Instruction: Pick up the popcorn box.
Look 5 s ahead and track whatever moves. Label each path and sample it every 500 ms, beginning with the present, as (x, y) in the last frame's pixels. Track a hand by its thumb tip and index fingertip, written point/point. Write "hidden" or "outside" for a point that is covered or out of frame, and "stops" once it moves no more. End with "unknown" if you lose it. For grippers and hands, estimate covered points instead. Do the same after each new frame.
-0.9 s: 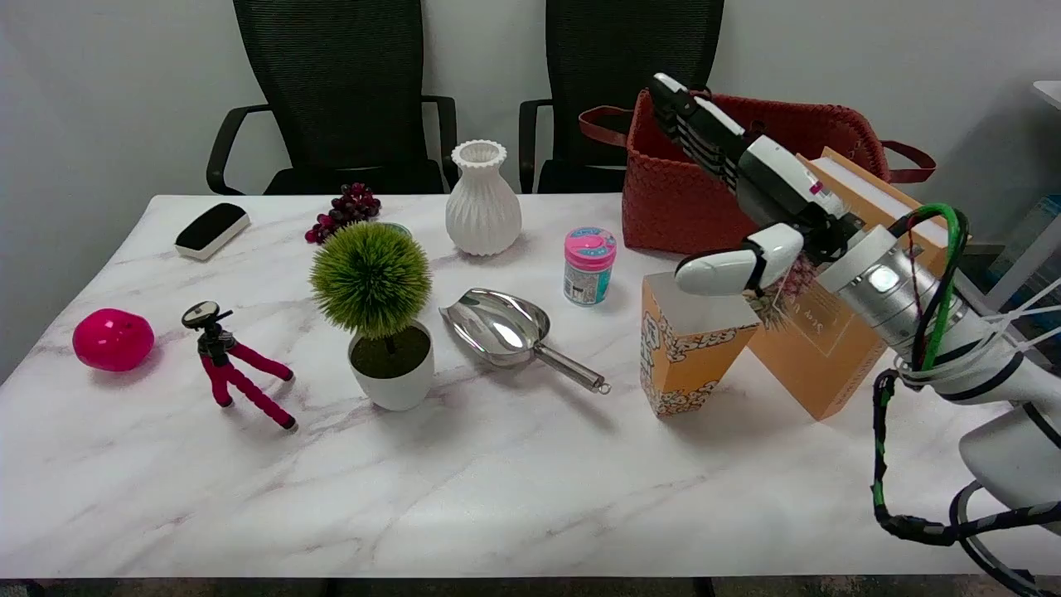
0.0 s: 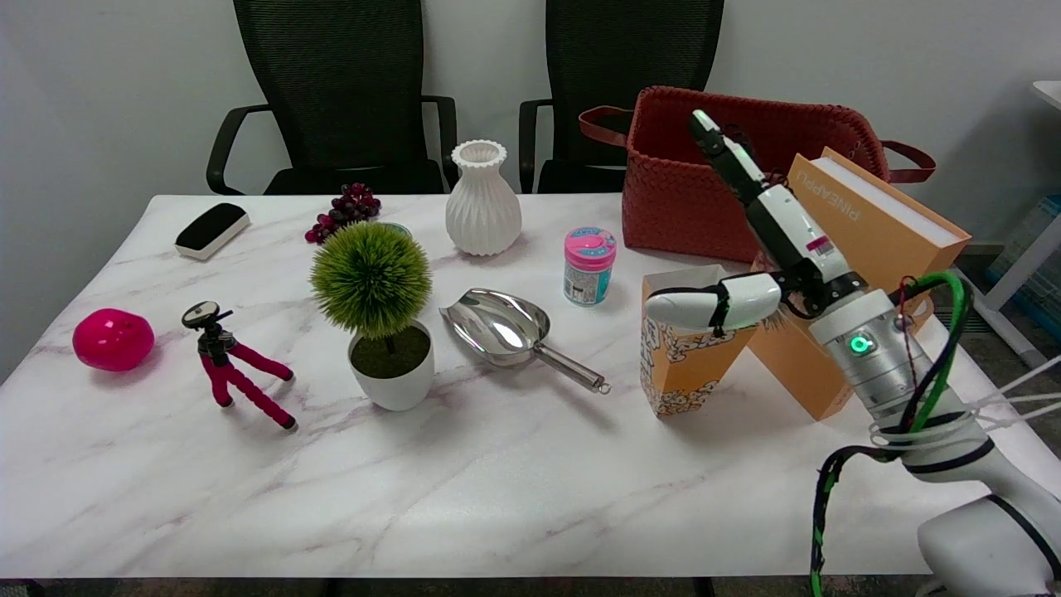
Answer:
five-fingered robot hand: (650, 307)/(696, 114) (664, 336)/(719, 145) (678, 365)/(742, 176) (689, 387)/(760, 202) (683, 382)/(757, 210) (678, 378)/(753, 218) (674, 374)/(749, 225) (674, 371)/(746, 233) (673, 369)/(742, 241) (672, 369)/(731, 246) (670, 369)/(718, 250)

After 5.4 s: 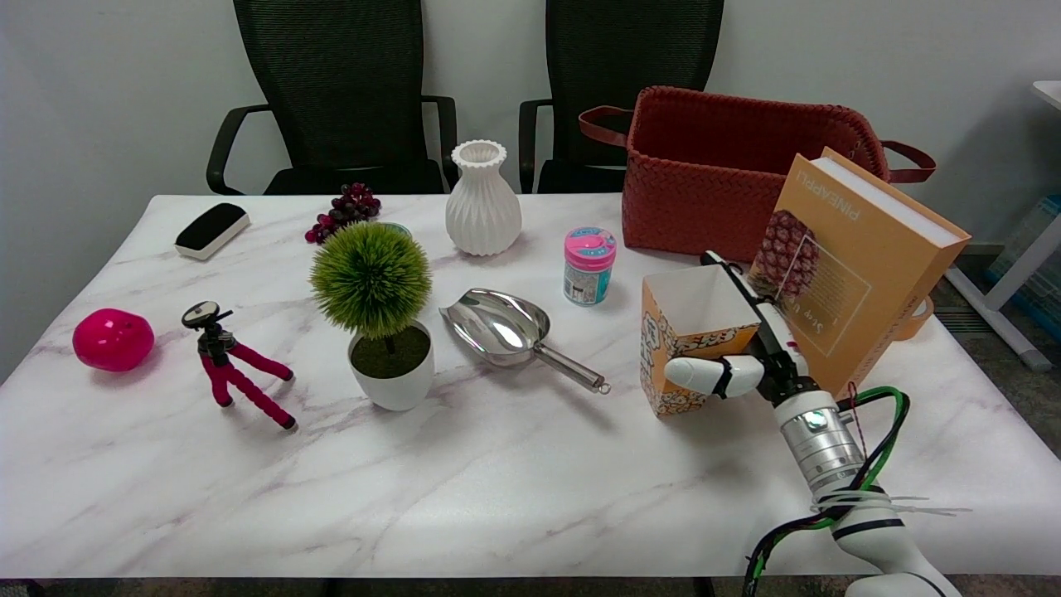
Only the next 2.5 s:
orange patterned popcorn box: (693, 337) (693, 337) (690, 333) (688, 333) (689, 317) (680, 286)
five-fingered robot hand: (668, 370)/(708, 254) (666, 370)/(686, 265) (657, 355)/(680, 280) (655, 351)/(680, 282) (655, 341)/(678, 267) (643, 321)/(669, 238)

